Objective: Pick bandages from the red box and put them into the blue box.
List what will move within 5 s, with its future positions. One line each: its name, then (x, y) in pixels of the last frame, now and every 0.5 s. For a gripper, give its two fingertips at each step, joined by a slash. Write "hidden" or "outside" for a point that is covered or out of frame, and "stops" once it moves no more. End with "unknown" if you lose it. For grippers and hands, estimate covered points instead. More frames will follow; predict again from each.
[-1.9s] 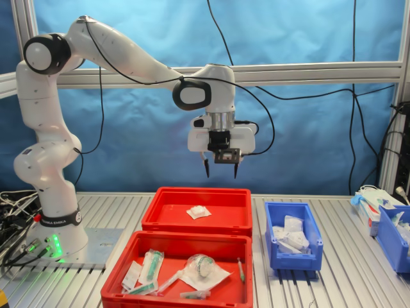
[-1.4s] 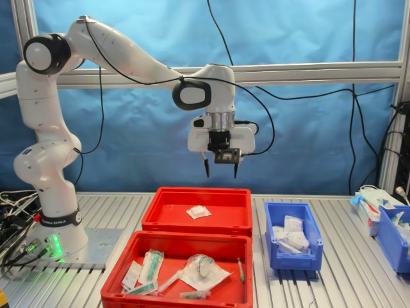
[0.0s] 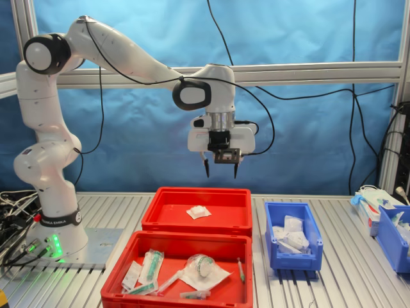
gripper: (209, 173)/(235, 174) (209, 173)/(235, 174) (206, 177)/(231, 178) (202, 185)/(225, 185) (203, 195)/(225, 194) (199, 207)/(220, 208) (194, 210)/(214, 210) (191, 205)/(210, 204) (189, 209)/(208, 208) (189, 212)/(208, 211) (191, 212)/(207, 211)

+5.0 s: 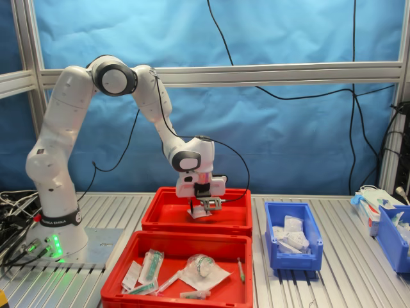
white wrapped bandage: (199, 212) (199, 211) (199, 211) (208, 205) (221, 190) (235, 183) (250, 177) (264, 172) (279, 180) (290, 181) (297, 181)
gripper: (191, 212)/(207, 211) (196, 211)/(203, 211) (197, 211)/(202, 211) (207, 206)/(211, 206) (222, 189)/(226, 188) (221, 179)/(226, 179) (239, 164)/(245, 163) (262, 168)/(268, 167) (279, 179)/(284, 179) (292, 179)/(298, 178) (295, 179)/(301, 178)

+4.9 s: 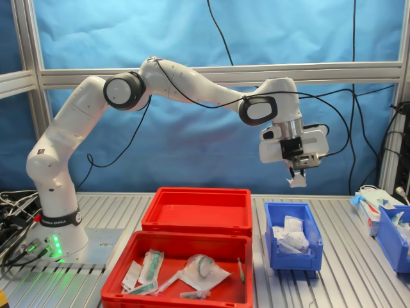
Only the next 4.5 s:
white wrapped bandage: (297, 181) (298, 179) (299, 198) (300, 227) (297, 229) stops
gripper: (295, 179)/(300, 178) (295, 177)/(301, 177) (295, 177)/(301, 177) (292, 178)/(304, 176) (286, 179)/(310, 175) (285, 178)/(310, 174) (283, 171)/(308, 166) (264, 158)/(288, 153) (227, 157)/(252, 154) (200, 170)/(225, 169)

